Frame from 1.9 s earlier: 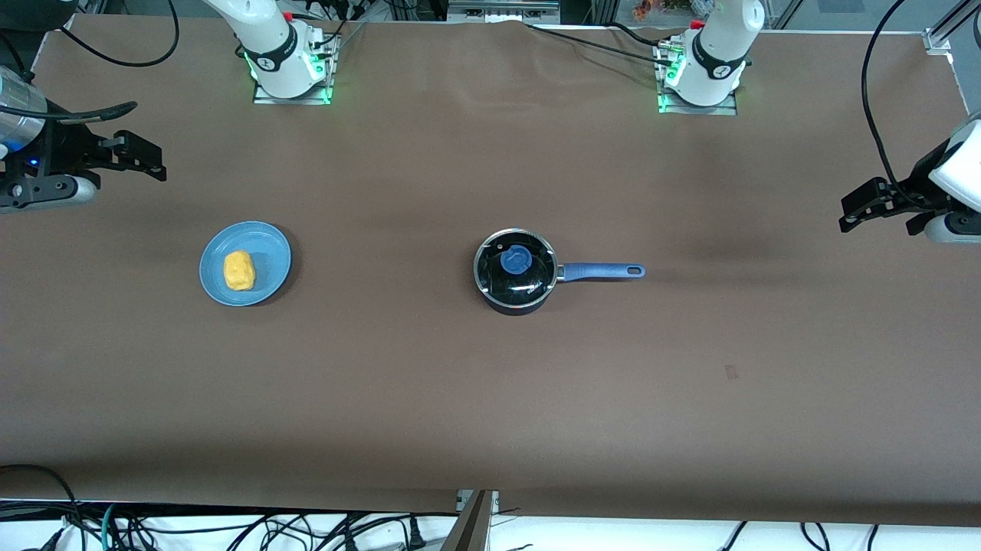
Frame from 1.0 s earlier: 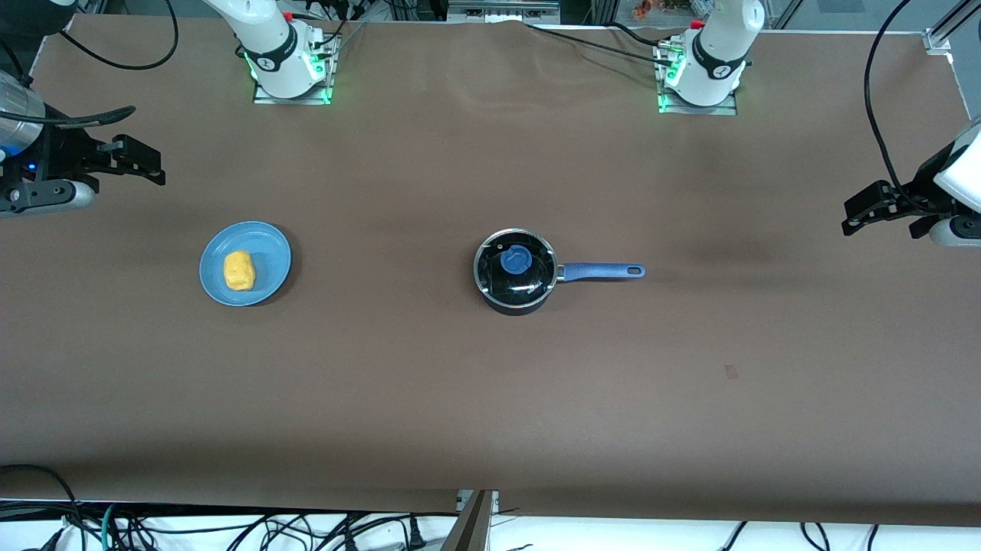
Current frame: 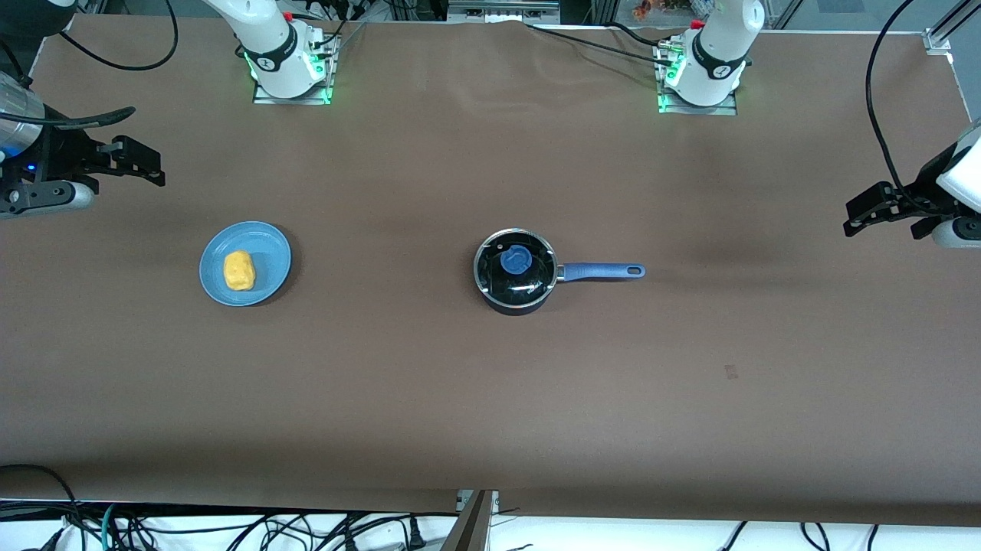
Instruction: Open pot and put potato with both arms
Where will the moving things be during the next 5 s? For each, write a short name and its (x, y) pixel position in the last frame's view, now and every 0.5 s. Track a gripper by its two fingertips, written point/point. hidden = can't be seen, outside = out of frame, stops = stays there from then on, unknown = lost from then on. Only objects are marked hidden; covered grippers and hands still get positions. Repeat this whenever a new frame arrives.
robot's left gripper: (849, 231)/(912, 232) (848, 228)/(911, 230) (846, 225)/(909, 226) (835, 219)/(896, 219) (831, 218)/(891, 217) (819, 218)/(879, 216) (786, 229)/(842, 223) (709, 247)/(760, 235) (549, 260)/(593, 245) (507, 288)/(546, 269) (498, 277)/(535, 259)
robot's right gripper: (99, 188)/(159, 181) (99, 188)/(159, 181) (99, 188)/(159, 181) (99, 188)/(159, 181) (99, 188)/(159, 181) (102, 192)/(162, 184) (126, 228)/(183, 220) (152, 257)/(204, 250) (171, 286)/(218, 282) (194, 293)/(237, 289) (207, 286)/(247, 281)

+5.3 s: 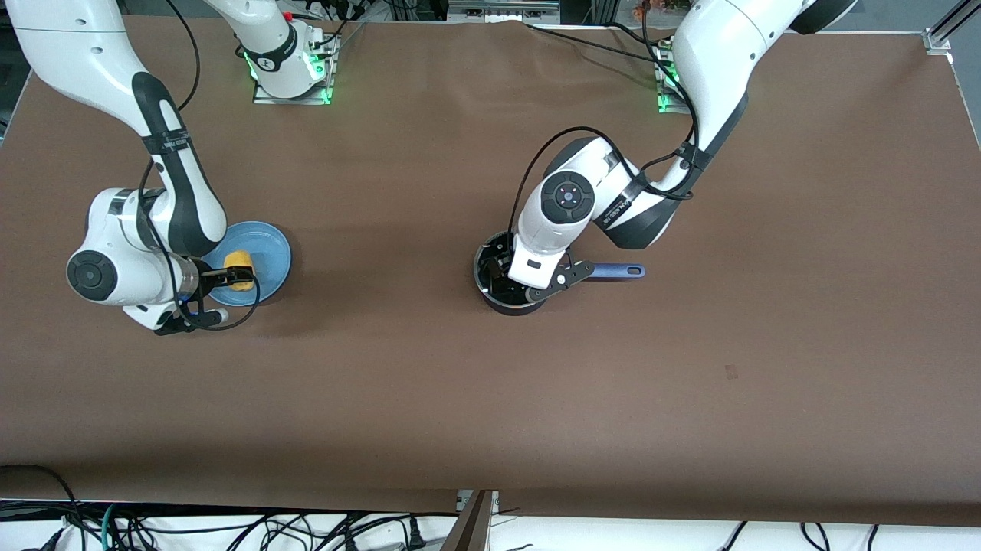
yellow potato: (239, 271) (239, 271) (236, 271) (234, 273) (232, 274) (248, 275) (324, 268) (418, 270) (504, 271) (511, 272) (517, 272)
glass lid with blue knob: (515, 266) (515, 266) (515, 266) (515, 266) (517, 266) (545, 268) (623, 279) (683, 266) (736, 258) (723, 279) (713, 295)
robot's left gripper: (503, 272)/(540, 253) (492, 262)/(530, 245) (494, 263)/(527, 248) (497, 262)/(523, 250) (497, 263)/(522, 251) (520, 260)/(548, 248) (613, 269)/(646, 262) (723, 247)/(756, 246) (720, 241)/(750, 243) (712, 264)/(738, 267) (706, 288)/(745, 293)
robot's right gripper: (207, 285)/(247, 277) (213, 280)/(252, 272) (223, 278)/(247, 273) (224, 278)/(247, 273) (217, 281)/(241, 276) (231, 281)/(256, 278) (312, 269)/(339, 272) (416, 263)/(441, 272) (494, 269)/(516, 280) (506, 268)/(528, 278) (503, 270)/(525, 279)

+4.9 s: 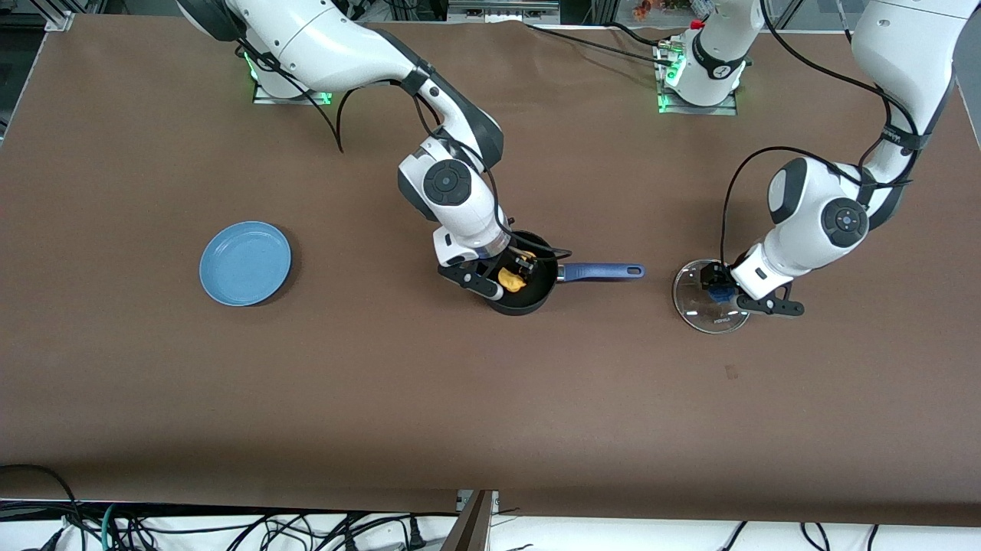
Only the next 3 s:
robot's left gripper: (706, 285)/(739, 290) (722, 293)/(768, 300) (779, 253)/(839, 261) (780, 249)/(842, 257) (831, 239)/(892, 244) (822, 228)/(881, 234) (824, 227)/(883, 232)
robot's right gripper: (504, 270)/(526, 279) (497, 267)/(529, 280) (462, 274)/(502, 287) (375, 301)/(421, 304) (243, 296)/(295, 289) (140, 250)/(199, 245) (94, 186)/(160, 184)

